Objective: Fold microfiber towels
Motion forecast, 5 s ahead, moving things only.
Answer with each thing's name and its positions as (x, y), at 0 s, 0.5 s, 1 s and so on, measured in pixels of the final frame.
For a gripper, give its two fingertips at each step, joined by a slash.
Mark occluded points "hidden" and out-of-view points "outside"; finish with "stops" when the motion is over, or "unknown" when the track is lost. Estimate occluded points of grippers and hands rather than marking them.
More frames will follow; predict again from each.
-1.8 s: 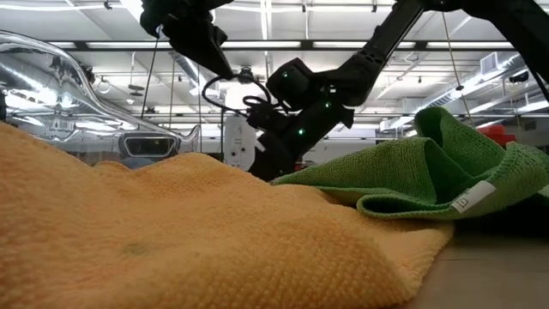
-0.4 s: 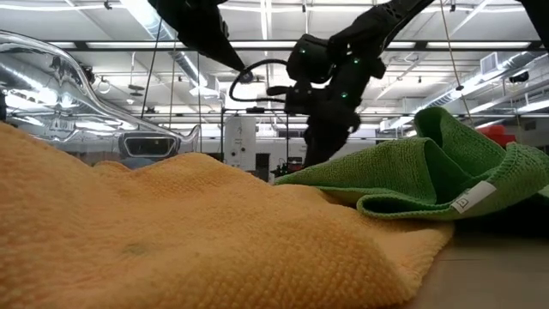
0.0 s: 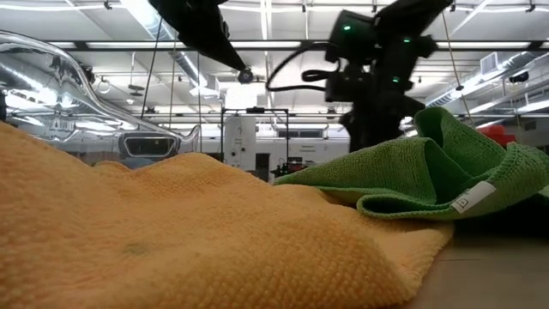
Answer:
robot's left gripper: (244, 69)/(244, 68) (261, 81)/(260, 80) (266, 78)/(265, 78) (264, 79)/(264, 79) (264, 79)/(264, 79) (264, 79)/(264, 79) (264, 79)/(264, 79) (258, 83)/(257, 82) (245, 104)/(244, 104) (237, 82)/(237, 82) (238, 79)/(237, 78)
robot's right gripper: (360, 173)/(353, 172) (398, 190)/(387, 179) (380, 189)/(373, 180) (387, 193)/(381, 187) (394, 197)/(378, 185) (384, 196)/(378, 192) (377, 191)/(373, 188) (378, 197)/(372, 193) (379, 205)/(369, 198) (371, 201)/(367, 198) (373, 193)/(369, 190)

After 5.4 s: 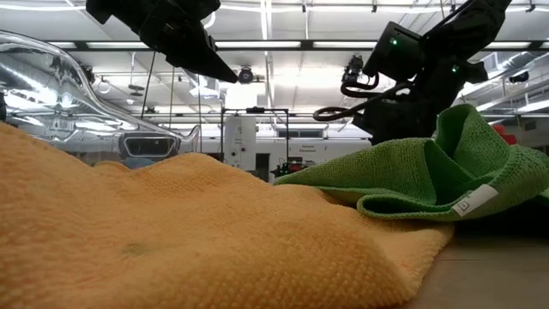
pink microfiber towel: hidden hidden hidden (353, 167) (353, 151) hidden hidden hidden hidden hidden hidden
robot's left gripper: (237, 80)/(237, 79) (237, 77)/(236, 77) (236, 77)/(236, 76) (236, 76)/(235, 76) (235, 77)/(235, 77) (235, 78)/(235, 77) (233, 82)/(232, 81) (241, 85)/(241, 84) (241, 124)/(241, 123) (251, 152)/(253, 150) (259, 149)/(261, 146)
robot's right gripper: (375, 193)/(371, 191) (374, 196)/(372, 194) (370, 191)/(369, 190) (368, 143)/(368, 143) (367, 115)/(367, 115) (378, 173)/(378, 173) (413, 174)/(403, 182) (393, 135)/(387, 143) (372, 138)/(371, 142) (356, 126)/(356, 131) (353, 126)/(352, 131)

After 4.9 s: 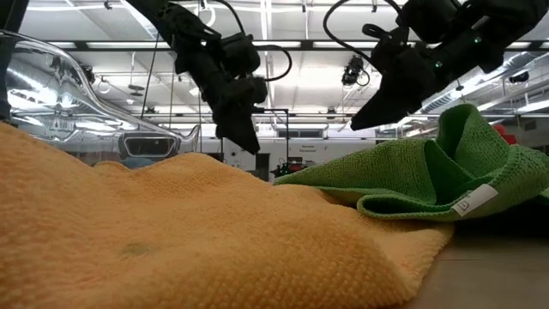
robot's left gripper: (256, 152)/(258, 149) (264, 147)/(265, 145) (270, 168)/(275, 164) (260, 180)/(265, 178) (260, 189)/(265, 187) (270, 184)/(274, 181) (274, 182)/(274, 182) (271, 173)/(271, 173) (261, 181)/(262, 181) (260, 169)/(264, 170) (272, 166)/(273, 167)
robot's right gripper: (352, 124)/(352, 129) (355, 128)/(354, 133) (352, 125)/(352, 130) (353, 125)/(352, 130) (352, 124)/(352, 130) (353, 124)/(352, 129) (353, 124)/(352, 129) (353, 124)/(352, 129) (354, 126)/(353, 131) (363, 160)/(363, 162) (370, 197)/(371, 196)

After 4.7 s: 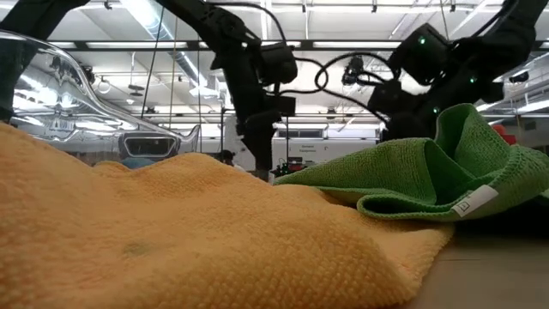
robot's left gripper: (267, 167)/(270, 168) (271, 164)/(272, 165) (260, 146)/(258, 146) (258, 146)/(256, 146) (268, 158)/(266, 159) (266, 159)/(263, 160) (291, 150)/(289, 152) (291, 180)/(280, 186) (291, 188)/(268, 198) (295, 196)/(278, 203) (281, 200)/(280, 201)
robot's right gripper: (362, 180)/(362, 180) (378, 203)/(378, 201) (386, 213)/(388, 210) (386, 204)/(389, 197) (385, 194)/(384, 191) (420, 211)/(416, 207) (401, 160)/(400, 161) (397, 154)/(396, 156) (399, 150)/(397, 153) stops

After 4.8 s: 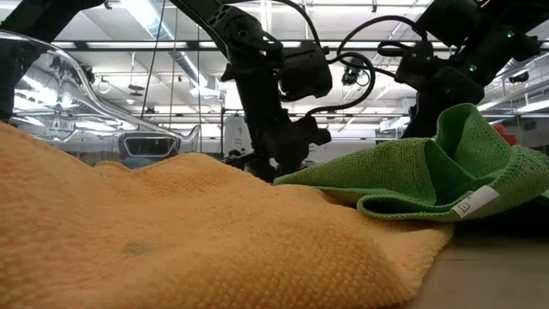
pink microfiber towel: hidden hidden hidden (233, 181) (233, 178) (236, 176) (251, 176) (265, 181) (267, 185) hidden (268, 185)
clear safety glasses: (75, 116) (64, 117) (55, 118) stops
robot's left gripper: (291, 198)/(283, 202) (236, 188)/(235, 188) (220, 167)/(218, 167) (219, 161)/(217, 161) (199, 150)/(198, 150) (230, 151)/(227, 152) (256, 151)/(253, 152) (268, 168)/(266, 168) (277, 183)/(275, 184) (277, 187)/(271, 189) (280, 169)/(262, 176)
robot's right gripper: (399, 150)/(397, 152) (397, 151)/(395, 153) (392, 147)/(391, 150) (392, 147)/(391, 150) (391, 146)/(390, 149) (390, 145)/(389, 148) (390, 145)/(389, 148) stops

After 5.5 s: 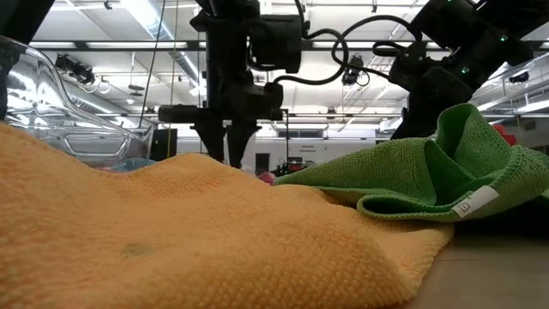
robot's left gripper: (234, 170)/(221, 172) (234, 172)/(215, 175) (237, 175)/(212, 178) (227, 175)/(205, 177) (228, 176)/(206, 178) (218, 189)/(198, 192) (233, 189)/(213, 194) (234, 189)/(220, 193) (231, 190)/(226, 191) (232, 185)/(232, 185) (250, 174)/(249, 174)

